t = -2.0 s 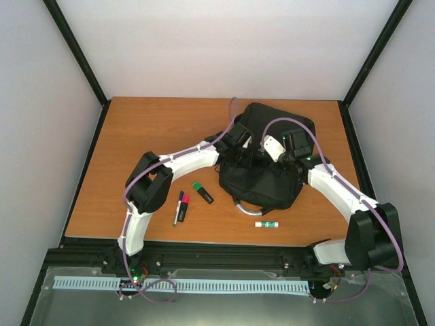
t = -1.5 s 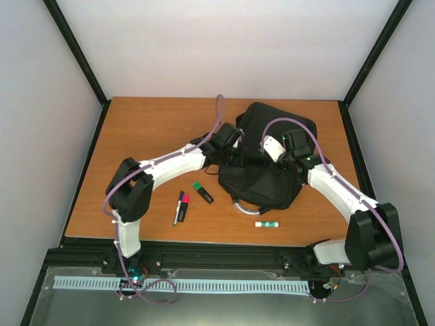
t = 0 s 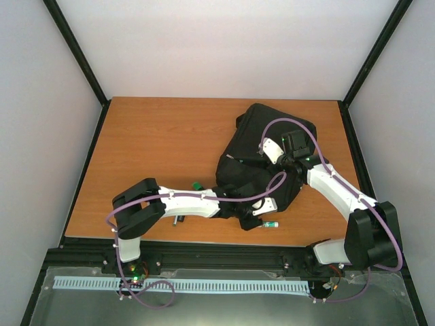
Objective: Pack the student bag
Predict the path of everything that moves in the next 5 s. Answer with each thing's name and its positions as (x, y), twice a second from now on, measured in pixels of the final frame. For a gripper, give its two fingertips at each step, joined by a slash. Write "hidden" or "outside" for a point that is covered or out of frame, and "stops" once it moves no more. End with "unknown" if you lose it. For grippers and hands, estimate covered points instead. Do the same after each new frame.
robot's left gripper: (258, 211)/(262, 225) (265, 219)/(267, 229) (265, 227)/(266, 232) (258, 222)/(259, 227) (238, 200)/(241, 203) (240, 178)/(243, 180) (241, 165)/(245, 166) (226, 175)/(233, 176) (236, 175)/(236, 175) (244, 159)/(244, 159) (233, 163)/(236, 164)

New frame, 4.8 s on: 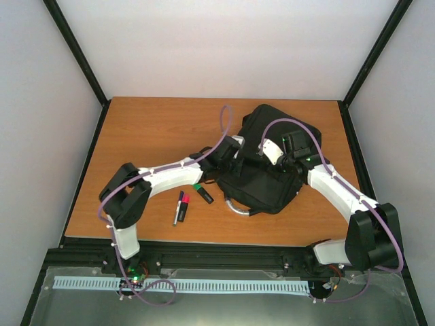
green-capped black highlighter: (203, 193) (203, 193) (203, 193) (203, 193) (203, 193) (203, 193) (203, 193) (204, 193) (205, 198) (206, 207) (207, 212)
robot's left gripper: (239, 161)/(240, 161) (203, 164)/(227, 169) (185, 172)/(210, 178) (176, 167)/(200, 171) (172, 171)/(197, 172) (194, 185)/(209, 180) (194, 191)/(207, 185) (199, 192)/(209, 187) (202, 193)/(208, 192) (194, 207)/(213, 212) (194, 215)/(210, 219)

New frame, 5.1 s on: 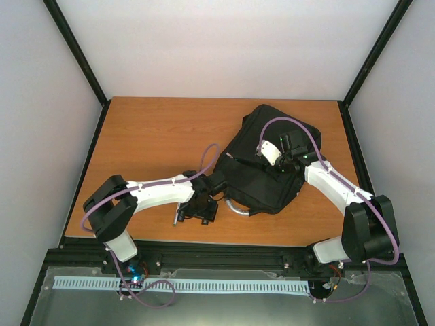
green-capped black highlighter: (207, 212) (205, 212) (219, 199) (244, 175) (250, 162) hidden hidden hidden hidden hidden hidden
robot's left gripper: (196, 215)/(211, 219) (200, 218)/(206, 219) (202, 209)/(208, 211) (240, 186)/(245, 188) (246, 171)/(251, 172) (238, 170)/(251, 174) (237, 180)/(237, 180) (247, 162)/(247, 162) (237, 164)/(238, 164) (199, 179)/(216, 183) (176, 197)/(195, 203)

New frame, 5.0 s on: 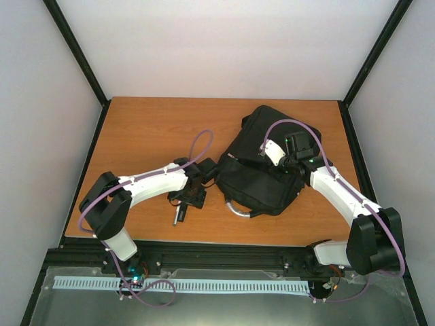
blue-capped silver marker: (178, 209) (178, 209) (178, 209) (181, 209) (184, 204) (212, 187) (234, 176) (247, 170) (247, 162) (249, 160) (251, 157)
robot's left gripper: (176, 197)/(195, 203) (167, 201)/(185, 205) (166, 204)/(180, 206) (175, 209)/(183, 209) (182, 206)/(184, 206) (207, 188)/(208, 188) (239, 185)/(240, 185) (248, 171)/(249, 171) (234, 173)/(245, 176) (228, 183)/(237, 186) (242, 174)/(242, 174)

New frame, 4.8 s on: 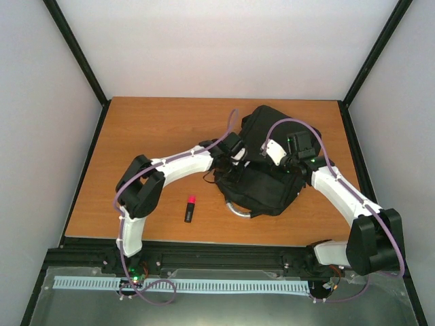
pink-capped black highlighter: (190, 209) (190, 209) (190, 209) (190, 209) (190, 209) (190, 209) (190, 209) (190, 209) (197, 200) (212, 181) (233, 170)
robot's left gripper: (238, 180)/(239, 180) (248, 163)/(248, 163) (244, 171)/(245, 171) (228, 177)/(237, 179) (243, 170)/(244, 170) (252, 162)/(252, 162) (235, 162)/(245, 164) (182, 197)/(201, 200) (178, 212)/(190, 214) (191, 206)/(196, 207) (233, 176)/(237, 177)

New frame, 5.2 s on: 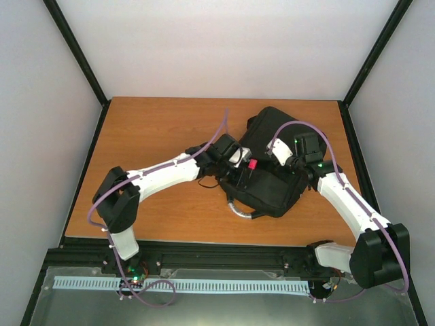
pink-capped black highlighter: (249, 173) (252, 170) (254, 164) (255, 162) (257, 160) hidden hidden hidden hidden hidden hidden
robot's left gripper: (244, 182)/(248, 183) (247, 177)/(252, 179) (246, 172)/(251, 174) (246, 172)/(251, 174) (251, 164)/(258, 167) (239, 168)/(246, 170) (240, 173)/(240, 173) (253, 162)/(253, 162) (236, 163)/(249, 167) (209, 160)/(226, 158) (225, 166)/(229, 164)
robot's right gripper: (274, 162)/(274, 161) (273, 163)/(273, 162) (272, 163)/(273, 163) (272, 164)/(272, 163) (272, 164)/(272, 163) (271, 164)/(272, 164) (271, 164)/(272, 164) (271, 165)/(271, 164) (269, 168)/(271, 165) (259, 161)/(264, 153) (260, 162)/(263, 159)

